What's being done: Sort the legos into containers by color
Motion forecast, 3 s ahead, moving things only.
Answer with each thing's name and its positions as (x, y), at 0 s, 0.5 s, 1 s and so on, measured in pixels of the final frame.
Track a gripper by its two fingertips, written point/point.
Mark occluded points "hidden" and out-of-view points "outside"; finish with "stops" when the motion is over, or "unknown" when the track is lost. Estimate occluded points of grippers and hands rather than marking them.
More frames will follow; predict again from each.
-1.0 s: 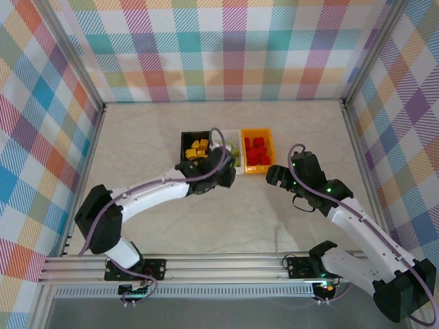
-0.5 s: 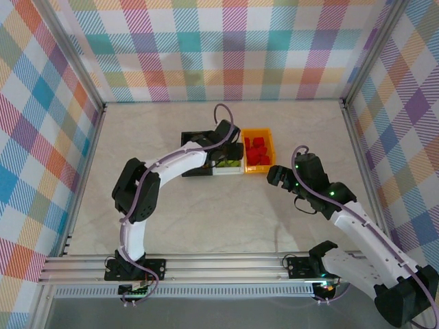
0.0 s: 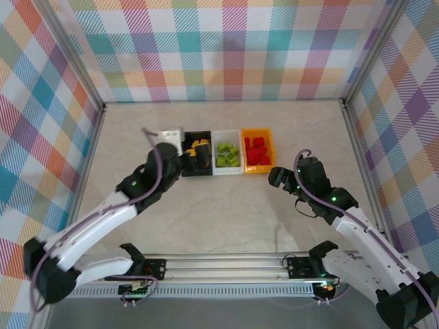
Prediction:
robot's left gripper: (179, 145)/(205, 145) (123, 169)/(148, 163) (134, 163)/(157, 160) stops
robot's right gripper: (275, 173)/(298, 181) (283, 173)/(307, 182) (283, 176)/(306, 184) (292, 160)/(318, 164) (295, 157)/(319, 160) stops

